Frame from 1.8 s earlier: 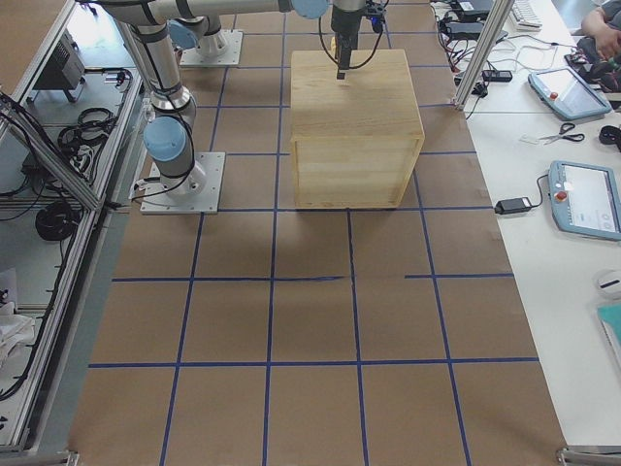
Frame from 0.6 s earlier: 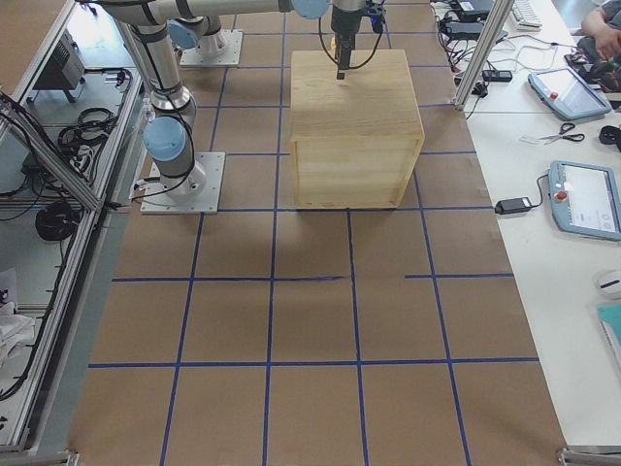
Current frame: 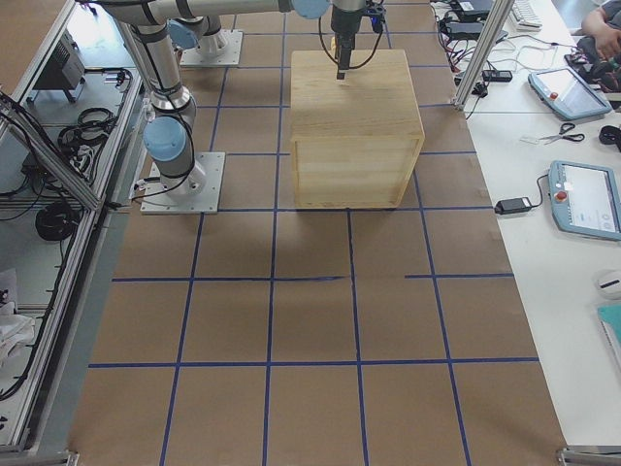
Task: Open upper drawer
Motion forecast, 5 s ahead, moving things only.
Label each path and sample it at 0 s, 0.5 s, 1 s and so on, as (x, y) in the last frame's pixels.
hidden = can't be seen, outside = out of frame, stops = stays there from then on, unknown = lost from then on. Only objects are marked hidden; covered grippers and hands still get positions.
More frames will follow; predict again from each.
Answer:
wooden upper drawer: hidden hidden hidden hidden hidden (348, 67) (346, 58) (346, 53) (346, 48) stops

